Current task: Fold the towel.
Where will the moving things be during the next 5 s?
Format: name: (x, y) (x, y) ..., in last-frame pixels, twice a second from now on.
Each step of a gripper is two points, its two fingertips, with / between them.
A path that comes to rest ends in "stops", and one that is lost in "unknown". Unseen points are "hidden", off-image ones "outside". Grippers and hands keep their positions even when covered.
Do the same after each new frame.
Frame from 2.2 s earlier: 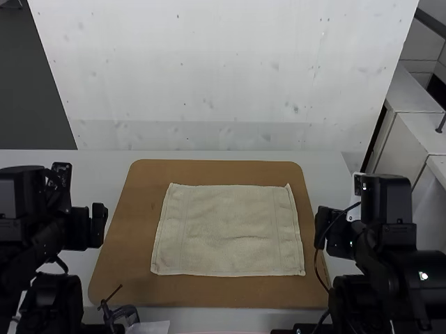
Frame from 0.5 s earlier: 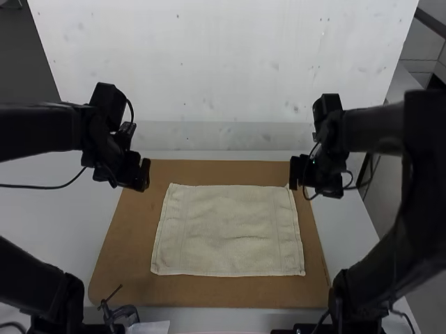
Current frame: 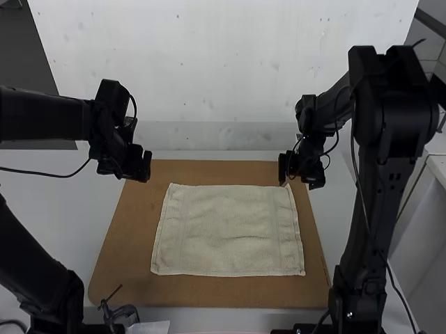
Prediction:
beige towel: (229, 230) (229, 230) (229, 230) (229, 230) (229, 230) (229, 222) (229, 208) (226, 186) (227, 201) (231, 214) (231, 217)
left gripper: (148, 180)/(143, 182) (156, 183)/(151, 183) (164, 185)/(159, 184) (177, 183)/(161, 178) (181, 188)/(164, 186) (177, 178)/(173, 178) (173, 165)/(169, 164) (171, 138)/(167, 139) (166, 177)/(162, 177) (165, 214)/(161, 213) (166, 217)/(161, 216)
right gripper: (282, 186)/(304, 182) (282, 189)/(297, 187) (283, 192)/(289, 191) (284, 193)/(288, 192) (284, 193)/(288, 192) (282, 181)/(287, 181) (280, 162)/(284, 163) (281, 148)/(286, 148) (286, 173)/(291, 175) (291, 193)/(295, 193) (290, 195)/(295, 196)

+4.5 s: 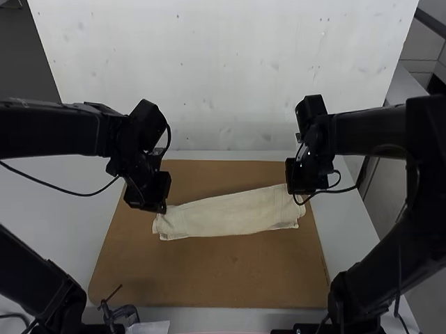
left gripper: (165, 214)/(161, 213) (166, 217)/(161, 216) (166, 221)/(161, 220) (167, 224)/(162, 223) (166, 202)/(162, 202) (166, 205)/(162, 205) (168, 201)/(160, 201) (171, 178)/(146, 182) (171, 170)/(139, 175) (169, 170)/(137, 177) (168, 172)/(135, 179)
right gripper: (291, 193)/(295, 193) (290, 195)/(295, 196) (289, 197)/(294, 198) (289, 200)/(293, 200) (282, 187)/(287, 188) (280, 187)/(285, 189) (280, 193)/(288, 194) (281, 187)/(300, 191) (282, 199)/(306, 207) (288, 210)/(300, 215) (290, 206)/(295, 207)

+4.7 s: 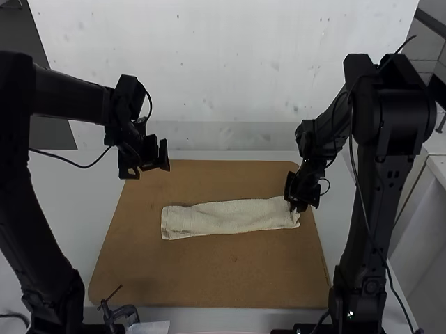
beige towel: (232, 217) (245, 212) (257, 208) (270, 203) (262, 203) (255, 202) (251, 202) stops
left gripper: (169, 170)/(137, 177) (167, 173)/(134, 180) (165, 176)/(132, 183) (163, 178)/(130, 186) (161, 179)/(128, 187) (160, 180)/(127, 189) (159, 181)/(126, 190) (159, 181)/(126, 190) (159, 182)/(127, 191) (158, 185)/(126, 193) (157, 185)/(125, 195)
right gripper: (291, 211)/(297, 212) (289, 203)/(294, 204) (286, 196)/(292, 196) (284, 188)/(289, 189) (265, 171)/(272, 173) (247, 155)/(255, 158) (236, 155)/(243, 158) (234, 182)/(238, 184) (233, 197)/(237, 199) (227, 204)/(231, 206) (221, 205)/(225, 207)

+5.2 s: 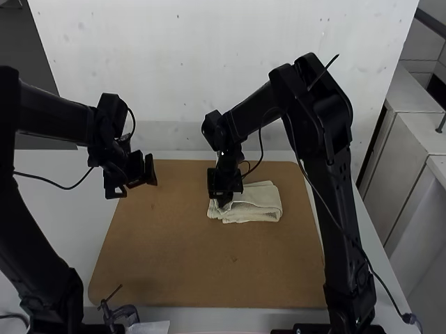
left gripper: (156, 185)/(124, 196) (154, 177)/(122, 188) (153, 169)/(120, 181) (146, 163)/(111, 178) (134, 149)/(97, 167) (120, 142)/(84, 162) (107, 153)/(76, 171) (102, 191)/(81, 202) (93, 202)/(83, 208) (97, 224)/(91, 225) (98, 227)/(93, 228)
right gripper: (218, 205)/(222, 207) (234, 174)/(247, 180) (249, 143)/(272, 153) (282, 157)/(306, 165) (306, 186)/(325, 192) (312, 196)/(328, 202) (315, 199)/(329, 205) (317, 203)/(329, 208) (318, 216)/(326, 219) (319, 233)/(325, 235) (317, 241)/(323, 242)

